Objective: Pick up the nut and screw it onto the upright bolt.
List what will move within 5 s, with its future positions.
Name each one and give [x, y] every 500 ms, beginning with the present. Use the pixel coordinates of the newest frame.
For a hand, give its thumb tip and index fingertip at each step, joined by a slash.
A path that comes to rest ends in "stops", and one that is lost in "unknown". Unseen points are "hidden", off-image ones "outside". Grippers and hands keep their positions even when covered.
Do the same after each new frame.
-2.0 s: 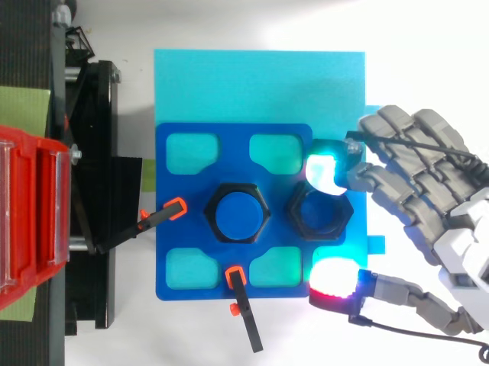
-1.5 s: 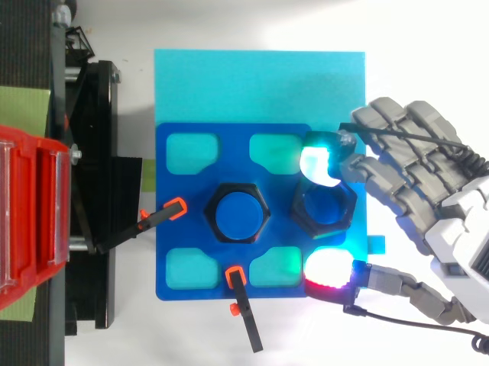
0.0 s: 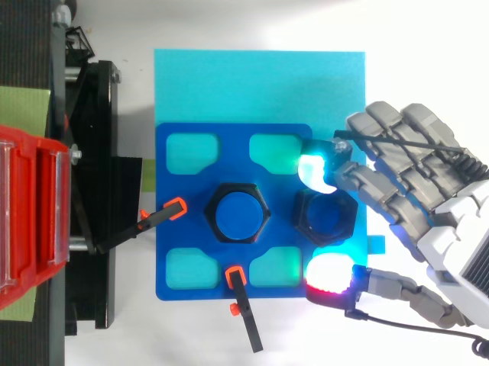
black hex nut: [325, 214] [323, 217] [326, 226] [342, 229] [325, 227] [305, 225] [269, 225] [241, 225] [243, 219] [245, 214] [246, 215]
five-fingered robot hand: [323, 269]/[313, 175] [326, 268]/[316, 174] [328, 272]/[325, 184] [344, 281]/[340, 183] [340, 288]/[319, 167] [329, 292]/[294, 156] [292, 284]/[256, 164] [263, 277]/[225, 170] [264, 272]/[226, 165] [265, 266]/[228, 161] [266, 267]/[229, 162]

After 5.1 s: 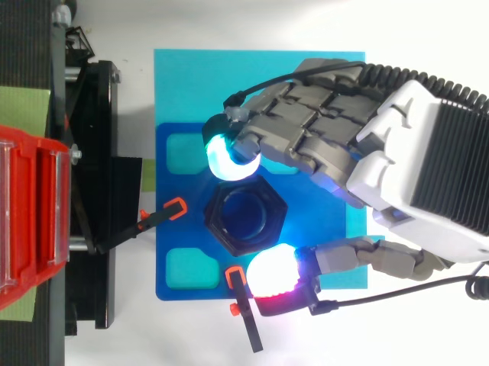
five-fingered robot hand: [267, 267]/[229, 162] [265, 265]/[228, 161] [262, 263]/[227, 161] [261, 265]/[225, 163] [261, 265]/[225, 163] [261, 265]/[226, 162] [252, 265]/[221, 164] [250, 268]/[217, 165] [248, 271]/[213, 165] [245, 274]/[206, 154] [238, 287]/[193, 151]

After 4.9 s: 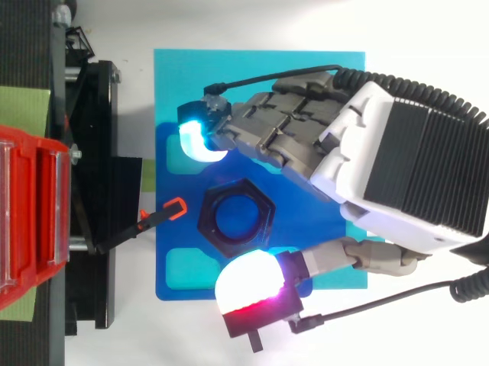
five-fingered robot hand: [241, 278]/[198, 146] [228, 320]/[176, 168] [229, 336]/[174, 203] [229, 330]/[182, 204] [231, 317]/[190, 200] [237, 284]/[214, 185] [246, 241]/[248, 165] [259, 215]/[255, 135] [244, 242]/[218, 150] [223, 283]/[170, 176] [217, 315]/[160, 205]

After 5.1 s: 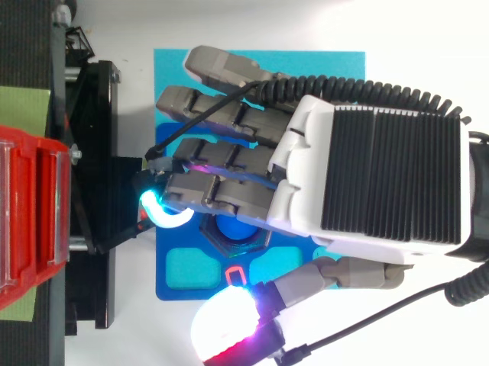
five-fingered robot hand: [218, 320]/[164, 211] [224, 318]/[179, 213] [231, 299]/[196, 201] [238, 275]/[213, 186] [245, 251]/[230, 171] [254, 229]/[245, 149] [265, 206]/[210, 97] [240, 239]/[171, 146] [243, 277]/[177, 185] [248, 287]/[193, 196] [253, 269]/[216, 183]

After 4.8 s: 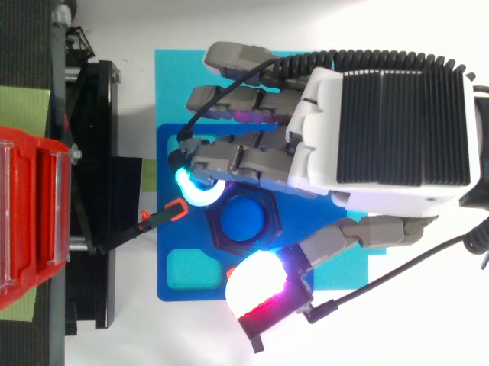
five-fingered robot hand: [249, 283]/[199, 190] [260, 249]/[241, 173] [266, 222]/[253, 149] [264, 228]/[221, 140] [257, 266]/[188, 171] [254, 302]/[165, 202] [252, 310]/[177, 215] [254, 304]/[187, 213] [260, 274]/[213, 188] [265, 246]/[241, 167] [268, 237]/[249, 162]

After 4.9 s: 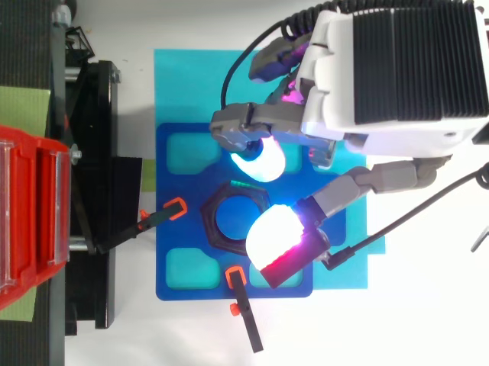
five-fingered robot hand: [268, 235]/[261, 163] [267, 244]/[202, 156] [256, 277]/[158, 181] [251, 321]/[162, 229] [253, 332]/[167, 239] [257, 316]/[177, 226] [264, 291]/[197, 205] [278, 237]/[249, 160] [281, 222]/[239, 138] [278, 234]/[191, 136] [272, 261]/[177, 173]

